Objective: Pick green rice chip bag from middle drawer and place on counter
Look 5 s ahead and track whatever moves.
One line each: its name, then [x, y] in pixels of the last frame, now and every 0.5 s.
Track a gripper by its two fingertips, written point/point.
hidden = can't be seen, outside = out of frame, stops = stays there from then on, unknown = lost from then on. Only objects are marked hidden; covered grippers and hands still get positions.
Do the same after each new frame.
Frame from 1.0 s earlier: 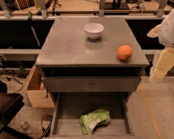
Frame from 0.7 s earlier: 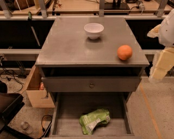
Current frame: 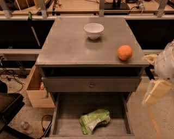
white gripper with tan fingers: [142, 58]/[144, 105] [136, 72]/[138, 116] [129, 85]/[132, 128] [115, 92]/[117, 131] [100, 98]/[101, 133] [94, 99]/[96, 132] [88, 100]/[91, 130] [88, 107]/[92, 133] [88, 115]/[93, 134] [89, 116]/[93, 134] [89, 116]/[93, 134]

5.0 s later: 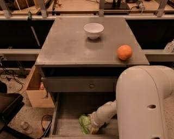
green rice chip bag: [93, 122] [94, 119] [97, 110] [98, 98] [96, 87] [86, 75] [83, 71] [77, 62] [66, 48] [59, 43] [57, 40]
white gripper with tan fingers: [89, 116]/[93, 134] [90, 114]/[92, 131] [92, 105]/[94, 122] [93, 91]/[94, 110] [91, 79]/[90, 99] [80, 68]/[79, 88] [77, 64]/[76, 84] [72, 55]/[71, 75] [61, 42]/[63, 59] [55, 37]/[57, 53] [52, 34]/[55, 51]

